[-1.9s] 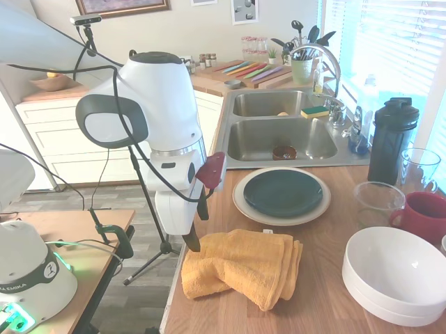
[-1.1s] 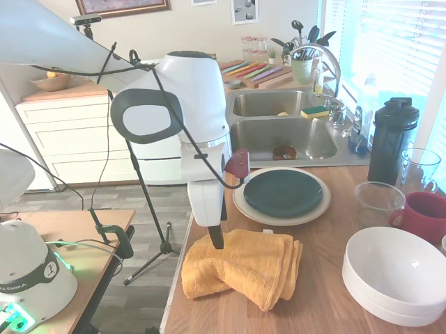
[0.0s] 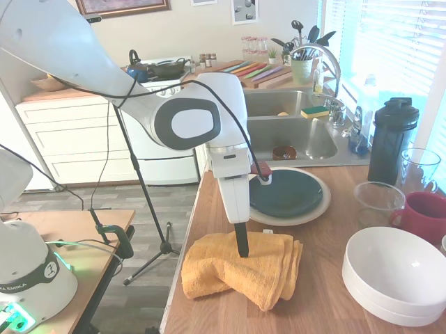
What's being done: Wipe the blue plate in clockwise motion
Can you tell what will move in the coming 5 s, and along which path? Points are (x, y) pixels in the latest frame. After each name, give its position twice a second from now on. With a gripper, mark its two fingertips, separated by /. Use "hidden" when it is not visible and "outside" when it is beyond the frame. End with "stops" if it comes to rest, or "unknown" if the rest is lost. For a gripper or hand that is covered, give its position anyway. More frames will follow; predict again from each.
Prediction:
folded orange towel: (243, 266) (245, 273) (244, 279) (241, 283) (238, 283) (239, 272) (249, 233) (257, 178) (264, 176) (266, 183) (262, 182)
gripper: (245, 251)/(243, 232) (247, 262)/(247, 247) (244, 267)/(246, 252) (240, 270)/(243, 257) (237, 270)/(238, 264) (234, 262)/(234, 261) (246, 219)/(246, 218) (256, 160)/(256, 160) (263, 160)/(263, 160) (265, 174)/(265, 174) (259, 175)/(258, 175)

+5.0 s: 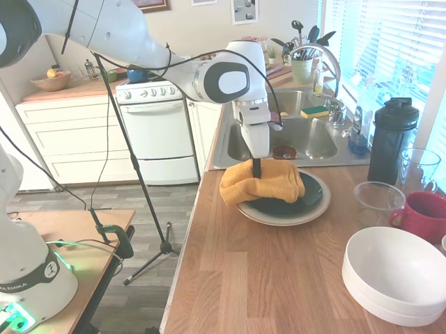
folded orange towel: (262, 182) (275, 176) (298, 184) (288, 195) (259, 193) (254, 181) (270, 175) (290, 188) (283, 198) (256, 193) (253, 184)
gripper: (259, 175)/(258, 175) (272, 167)/(272, 167) (296, 175)/(295, 175) (288, 186)/(288, 186) (256, 185)/(256, 185) (250, 173)/(250, 173) (270, 168)/(270, 168) (295, 180)/(295, 179) (284, 188)/(284, 188) (255, 184)/(255, 184) (251, 171)/(251, 171)

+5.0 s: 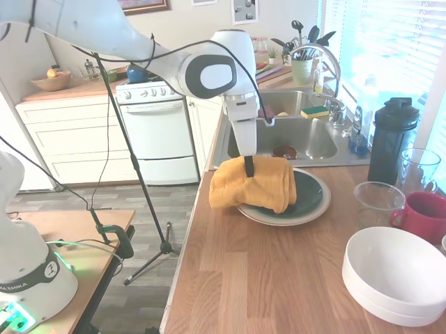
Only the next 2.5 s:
folded orange towel: (253, 184) (254, 178) (256, 222) (265, 248) (285, 247) (304, 246)
gripper: (251, 171)/(251, 171) (252, 163)/(252, 163) (256, 205)/(256, 204) (259, 220)/(259, 220) (303, 210)/(303, 210) (312, 236)/(312, 236)

